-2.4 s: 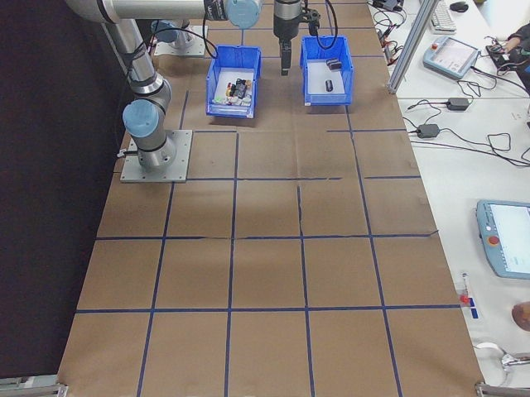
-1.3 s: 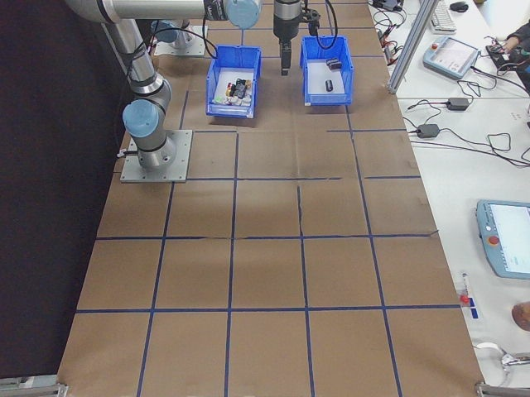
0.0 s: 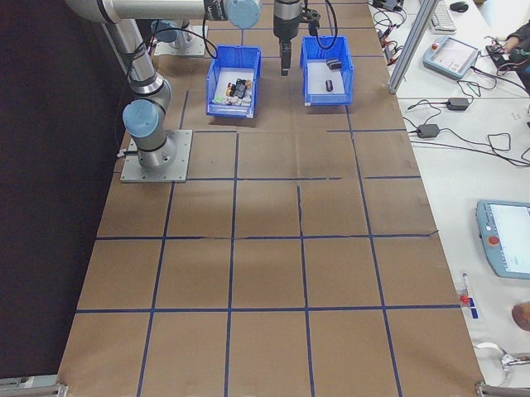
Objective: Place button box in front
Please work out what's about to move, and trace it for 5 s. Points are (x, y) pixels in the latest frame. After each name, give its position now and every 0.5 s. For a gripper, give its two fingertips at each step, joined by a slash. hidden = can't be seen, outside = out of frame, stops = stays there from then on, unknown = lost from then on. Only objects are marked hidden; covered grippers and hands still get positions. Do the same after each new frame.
robot's left gripper: outside outside (223, 3)/(242, 10) (209, 17)/(230, 23) (203, 35)/(224, 38) (199, 49)/(219, 52) (202, 56)/(222, 58) (201, 61)/(221, 63) (201, 64)/(221, 67) (202, 68)/(220, 71) (207, 72)/(217, 74)
robot's right gripper: (282, 59)/(283, 76) (283, 59)/(284, 76) (287, 60)/(291, 77) (308, 47)/(318, 62) (308, 41)/(325, 52) (298, 46)/(318, 51) (295, 50)/(315, 52) (294, 61)/(313, 62) (297, 61)/(312, 62) (304, 61)/(304, 61) (305, 59)/(305, 59)

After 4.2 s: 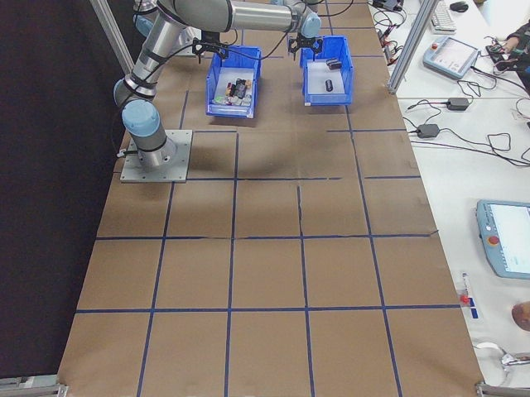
blue bin with colorful buttons: (234, 82) (234, 82) (234, 82) (239, 74) (252, 58) (264, 43) (297, 39) (314, 51) (327, 65) (336, 76) (335, 80)
blue bin with two dark parts: (326, 71) (329, 70) (332, 70) (333, 79) (333, 98) (333, 118) (305, 129) (295, 132) (288, 134) (284, 135) (280, 134)
robot's left gripper: (201, 66)/(221, 69) (203, 69)/(219, 72) (210, 74)/(215, 74) (217, 73)/(217, 73) (227, 62)/(227, 62) (242, 35)/(242, 35) (272, 31)/(272, 31) (294, 52)/(294, 52) (308, 67)/(309, 67) (307, 70)/(321, 69) (308, 62)/(326, 61)
robot's right gripper: (300, 61)/(309, 61) (304, 61)/(304, 61) (307, 57)/(307, 57) (316, 60)/(316, 60) (319, 78)/(319, 78) (304, 102)/(304, 102) (276, 115)/(276, 115) (260, 120)/(260, 120) (258, 120)/(258, 120) (254, 121)/(254, 121) (253, 121)/(253, 121)

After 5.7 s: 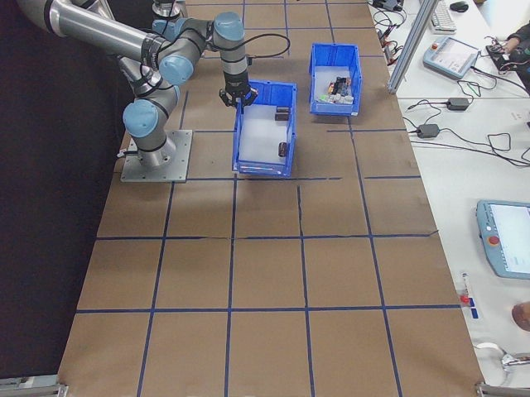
blue bin with two dark parts: (265, 128) (261, 117) (258, 107) (259, 100) (261, 92) (260, 90) stops
robot's left gripper: outside/(303, 6) outside outside outside outside outside outside outside outside outside outside
robot's right gripper: (242, 115)/(242, 115) (238, 102)/(238, 102) (236, 93)/(236, 93) (237, 88)/(237, 88) (241, 82)/(242, 82) (240, 80)/(240, 80) (229, 78)/(246, 76) (227, 75)/(246, 73) (231, 68)/(251, 67) (245, 68)/(265, 70) (264, 65)/(281, 75)

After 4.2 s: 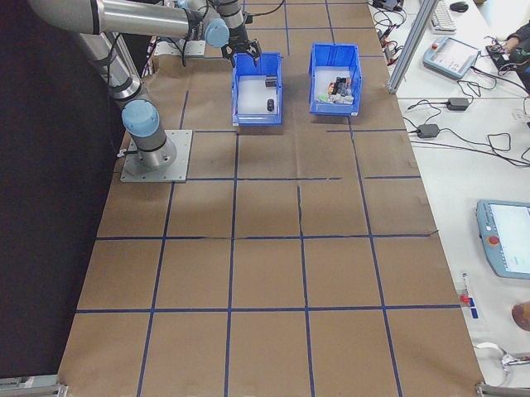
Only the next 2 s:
robot's right gripper: (234, 68)/(255, 67) (252, 66)/(271, 71) (273, 66)/(286, 78) (289, 64)/(292, 80) (290, 63)/(290, 80)

